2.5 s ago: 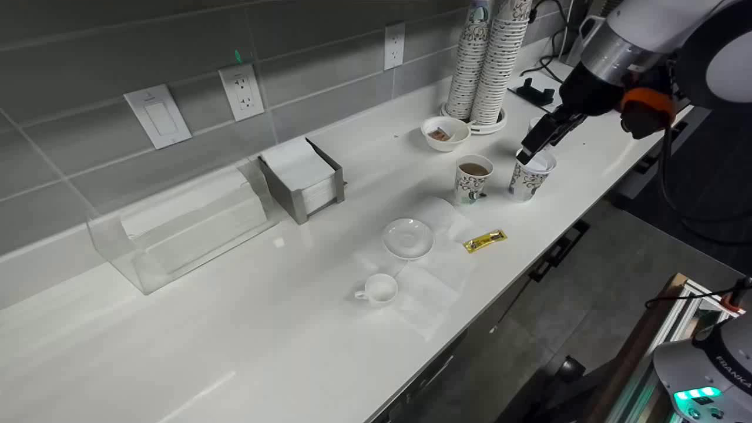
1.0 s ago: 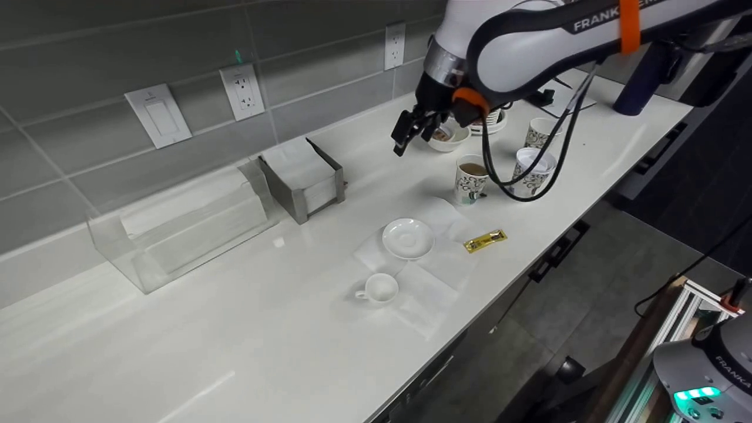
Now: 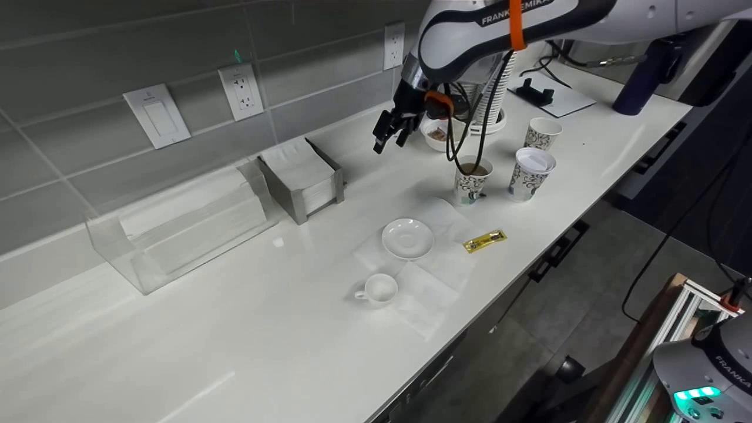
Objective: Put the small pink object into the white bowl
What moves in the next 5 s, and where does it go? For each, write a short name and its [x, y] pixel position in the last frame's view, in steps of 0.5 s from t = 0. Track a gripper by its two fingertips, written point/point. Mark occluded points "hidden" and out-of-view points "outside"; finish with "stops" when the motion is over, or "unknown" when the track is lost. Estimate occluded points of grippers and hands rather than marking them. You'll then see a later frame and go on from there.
gripper: [400, 145]/[379, 152] [381, 163]/[361, 168] [367, 171]/[353, 172] [362, 180]/[346, 181] [358, 183]/[346, 184] [353, 188]/[341, 188] [349, 188]/[345, 188] [347, 185]/[346, 185] [354, 182]/[339, 181] [361, 182]/[337, 181] [352, 186]/[342, 185]

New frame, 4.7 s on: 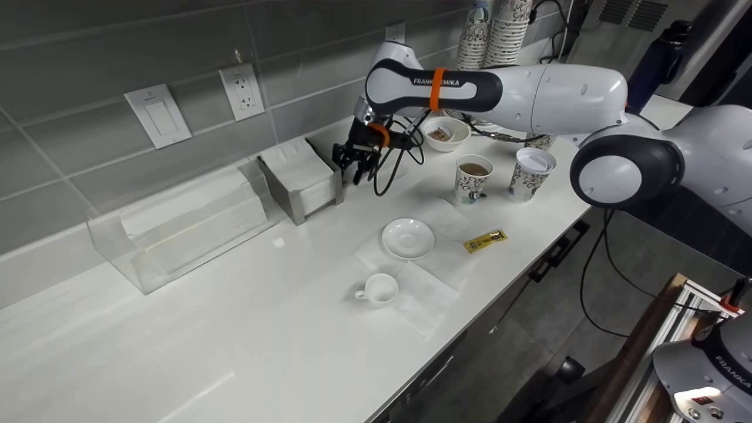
gripper: [357, 183]/[339, 182] [348, 185]/[345, 185] [348, 186]/[342, 186] [342, 183]/[342, 183] [335, 154]/[335, 154] [346, 171]/[336, 170] [356, 178]/[333, 176] [350, 181]/[337, 180] [343, 183]/[336, 183] [336, 185]/[336, 185] [335, 176]/[335, 176]

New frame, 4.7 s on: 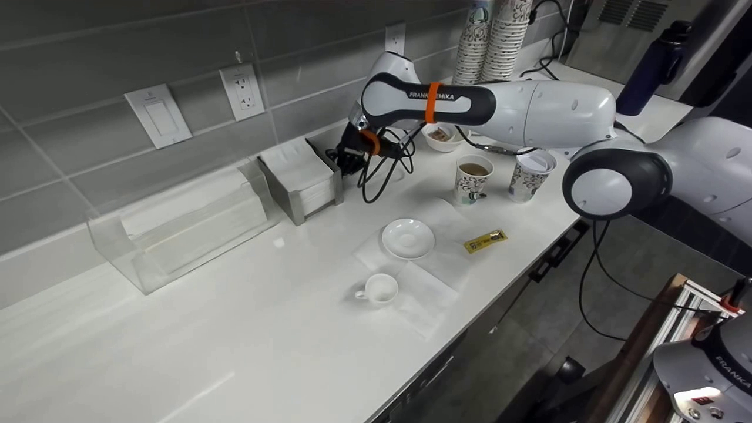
small pink packet: hidden [329, 148] [351, 128] [366, 111] [386, 113] [426, 119] [438, 128] [443, 133] stops
gripper: [336, 184]/[336, 184] [336, 159]/[336, 159] [360, 135]/[360, 135] [371, 116]/[370, 116] [393, 116]/[392, 115] [431, 121]/[431, 121] [444, 128]/[437, 126] [454, 120]/[432, 115] [463, 117]/[434, 112] [458, 111]/[429, 107] [456, 111]/[428, 106]

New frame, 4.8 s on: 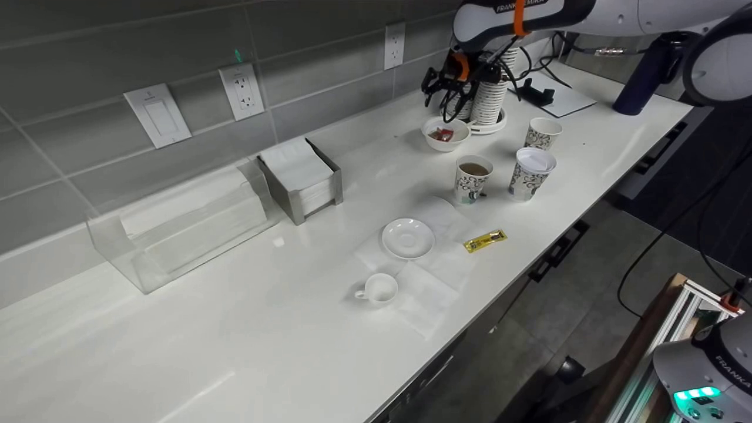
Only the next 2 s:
gripper: [456, 110]/[428, 106] [461, 114]/[434, 110] [484, 114]/[459, 110] [511, 125]/[491, 122] [544, 130]/[523, 124]

